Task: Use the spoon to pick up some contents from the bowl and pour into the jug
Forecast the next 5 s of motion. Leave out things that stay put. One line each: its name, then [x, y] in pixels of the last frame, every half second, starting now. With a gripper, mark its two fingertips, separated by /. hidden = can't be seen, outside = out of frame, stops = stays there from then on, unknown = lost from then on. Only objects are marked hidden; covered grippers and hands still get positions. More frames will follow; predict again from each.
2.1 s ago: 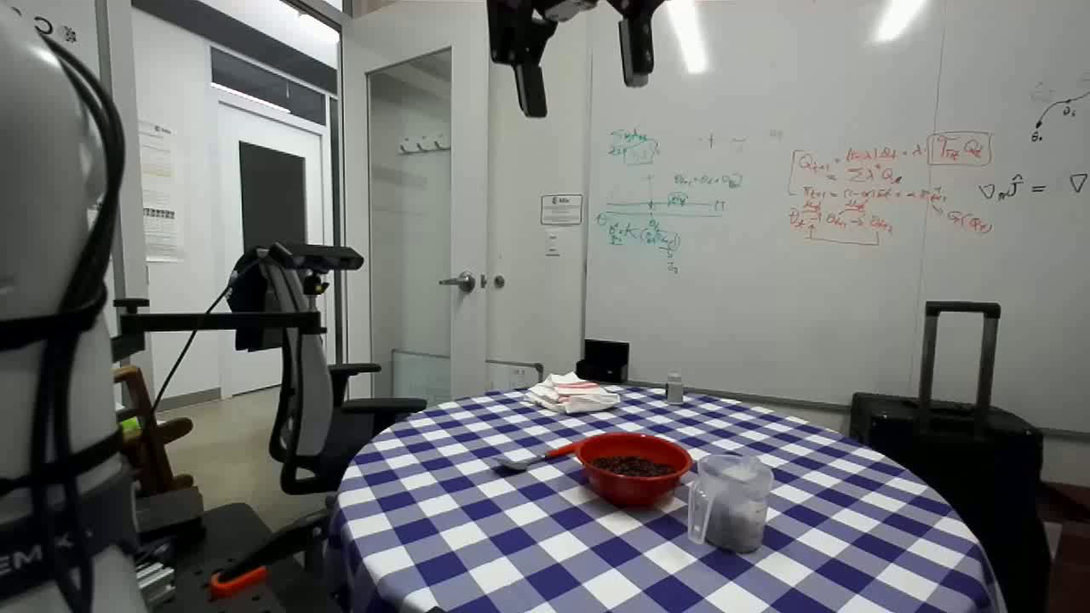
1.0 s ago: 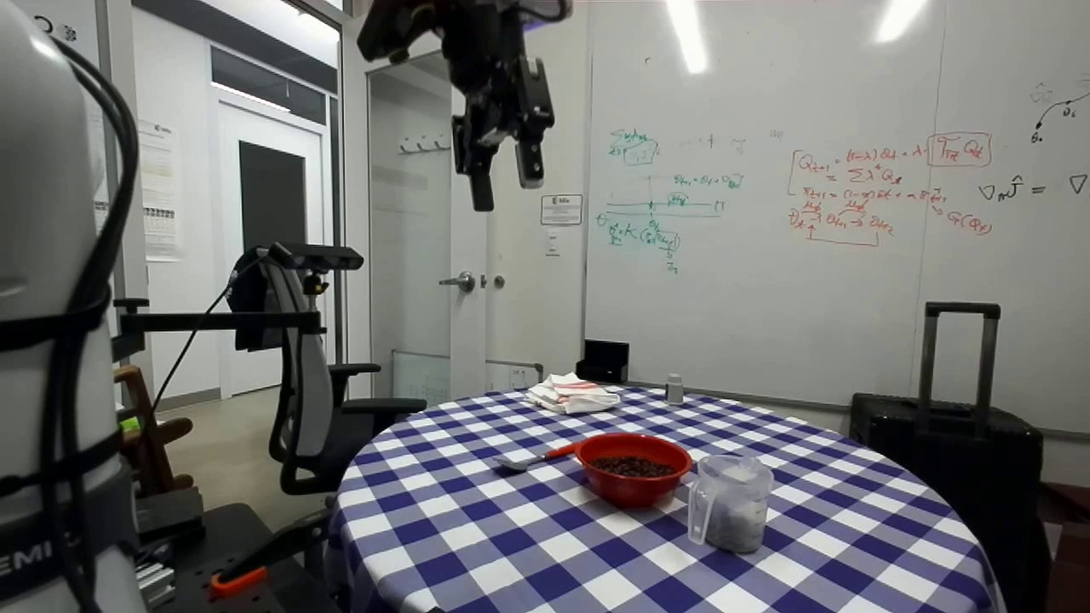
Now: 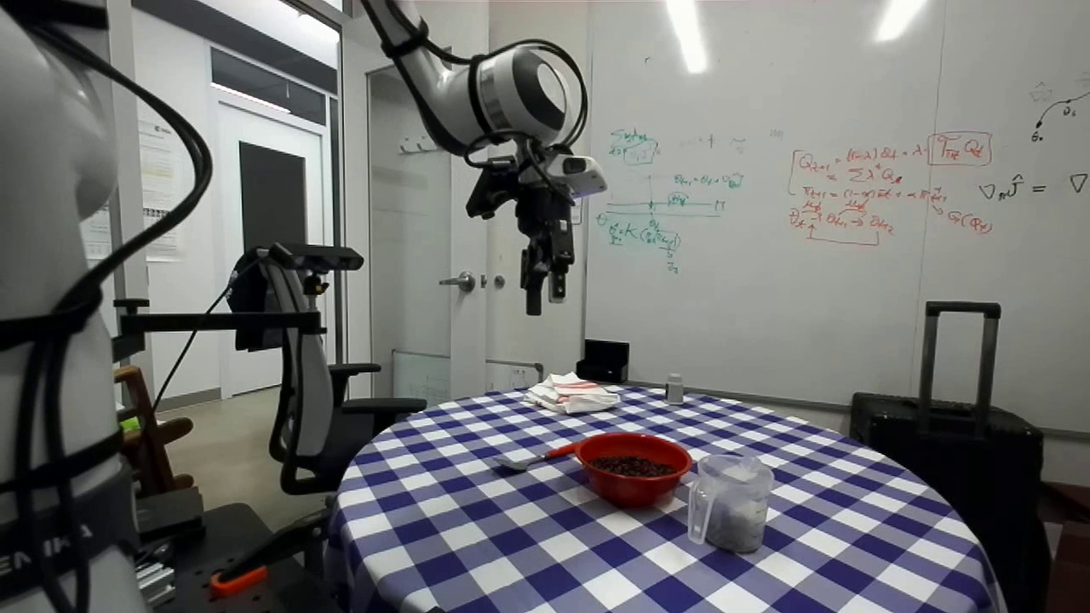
metal spoon with red handle: [543, 456] [543, 456] [543, 456] [543, 456] [543, 456] [543, 456] [543, 456] [545, 459] [545, 452] [565, 412] [633, 361]
gripper: [560, 304]/[538, 316] [562, 342]/[543, 347] [566, 372]/[540, 368] [580, 389]/[548, 375] [575, 419]/[541, 405] [596, 439]/[563, 431] [600, 452]/[574, 445] [592, 452]/[584, 450] [587, 451]/[581, 449] [599, 395]/[593, 393] [670, 331]/[663, 331]

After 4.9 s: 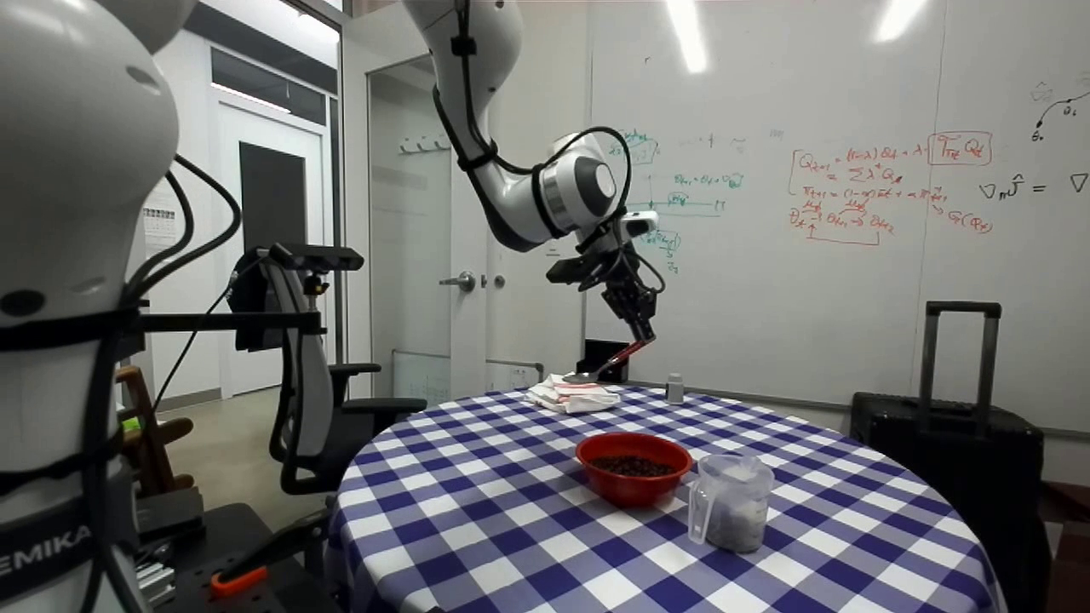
metal spoon with red handle: [610, 363] [681, 366] [680, 407] [659, 437] [664, 436] [670, 434] [671, 433] [669, 437] [666, 448] [668, 459] [666, 461]
gripper: [649, 340]/[642, 339] [726, 316]/[719, 317] [709, 371]/[704, 374] [690, 400]/[686, 402] [696, 396]/[692, 397] [700, 382]/[696, 383] [692, 380]/[689, 382] [688, 386]/[685, 387] [696, 411]/[693, 412] [706, 433]/[703, 433] [706, 433]/[703, 433]

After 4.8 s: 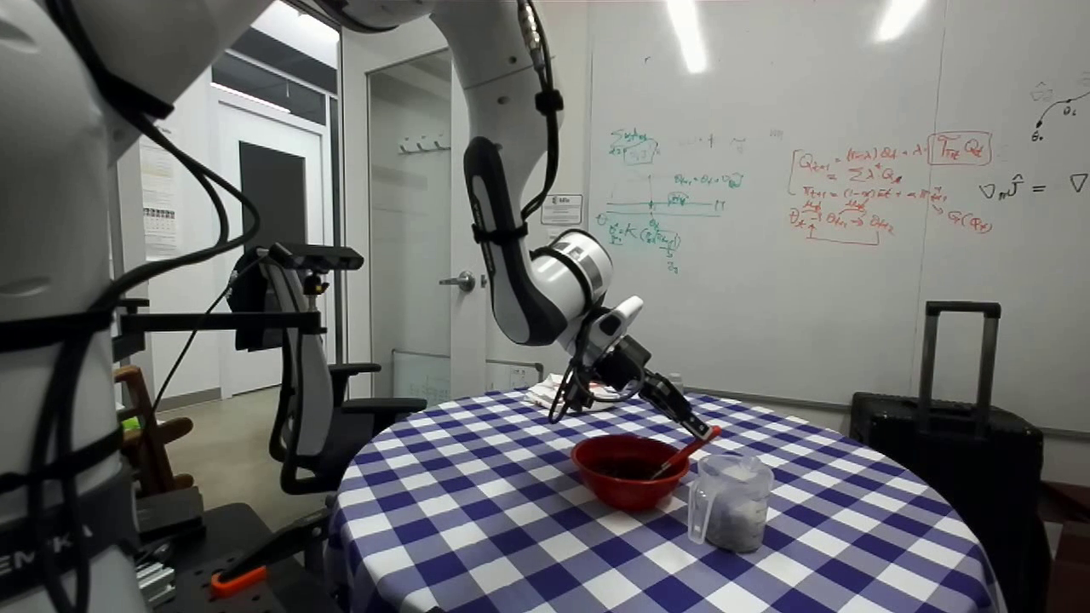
metal spoon with red handle: [669, 461] [660, 460] [672, 464] [685, 468] [683, 465] [682, 455] [680, 451] [686, 444] [697, 432] [714, 424] [733, 417]
gripper: [707, 433]/[704, 433] [699, 434]/[697, 433] [704, 438]/[702, 438] [730, 447]/[729, 446] [725, 447]/[724, 445] [728, 432]/[727, 431] [732, 429]/[731, 428] [734, 434]/[732, 433] [753, 417]/[750, 417] [762, 401]/[758, 401] [789, 391]/[784, 392]

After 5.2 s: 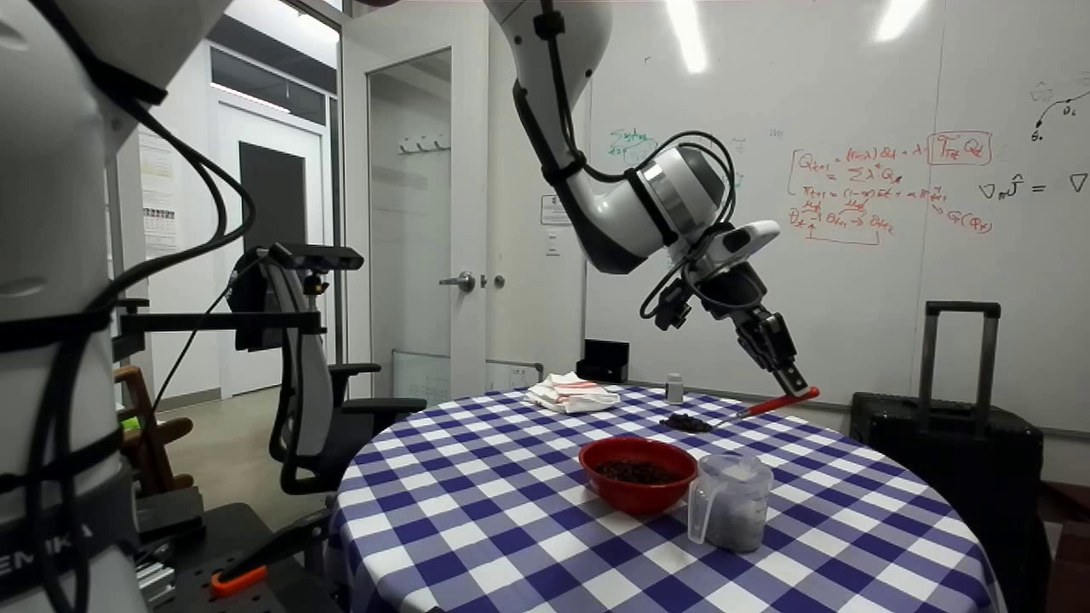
metal spoon with red handle: [741, 414] [761, 415] [781, 417] [791, 419] [797, 416] [793, 413] [793, 411] [800, 414] [809, 414] [814, 411] [820, 406]
gripper: [803, 392]/[798, 393] [831, 389]/[826, 390] [851, 390]/[846, 391] [861, 389]/[857, 390] [865, 384]/[861, 385] [855, 372]/[850, 374] [848, 365]/[844, 367] [859, 368]/[855, 370] [864, 363]/[860, 366] [867, 357]/[864, 360] [866, 350]/[864, 353]

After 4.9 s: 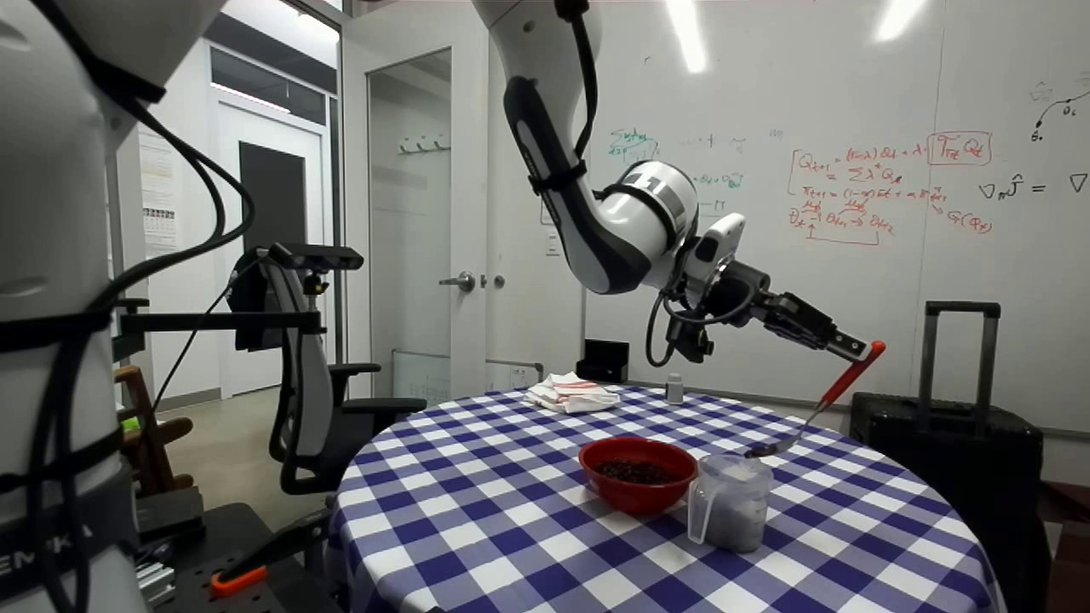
metal spoon with red handle: [819, 407] [821, 400] [824, 393] [820, 390] [792, 399] [747, 383] [659, 356] [576, 361] [534, 399] [528, 432] [532, 448]
gripper: [866, 351]/[863, 354] [869, 340]/[867, 343] [866, 328]/[866, 332] [863, 320]/[863, 325] [845, 331]/[845, 335] [805, 350]/[803, 354] [717, 333]/[713, 336] [622, 347]/[617, 347] [576, 394]/[570, 393] [565, 425]/[559, 425] [572, 439]/[565, 438]

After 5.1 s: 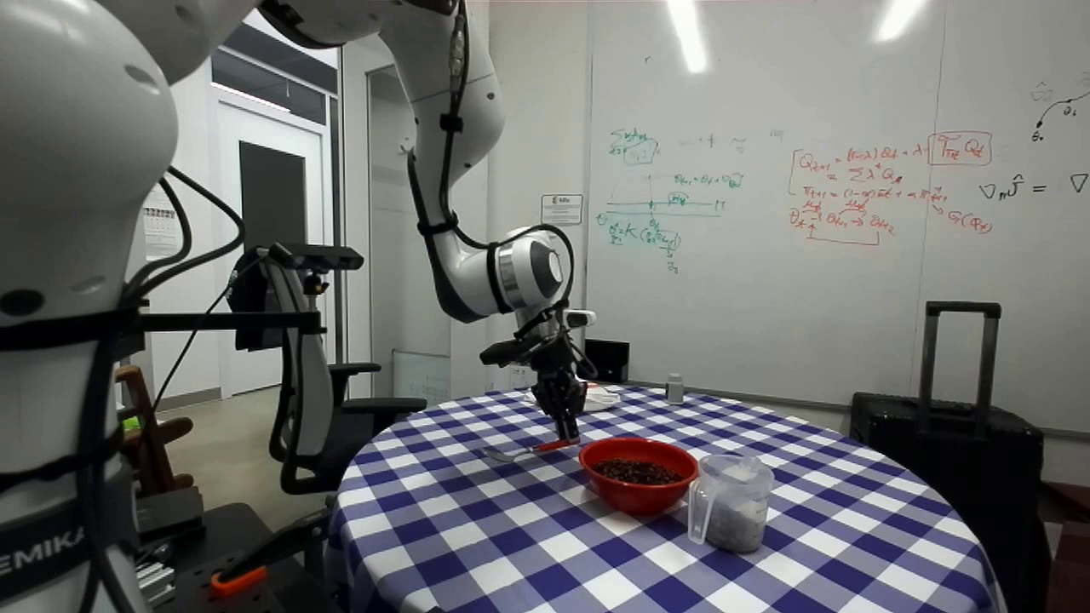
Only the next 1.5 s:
gripper: [573, 439]/[566, 438] [575, 444]/[569, 443] [579, 444]/[560, 442] [551, 395]/[517, 387]

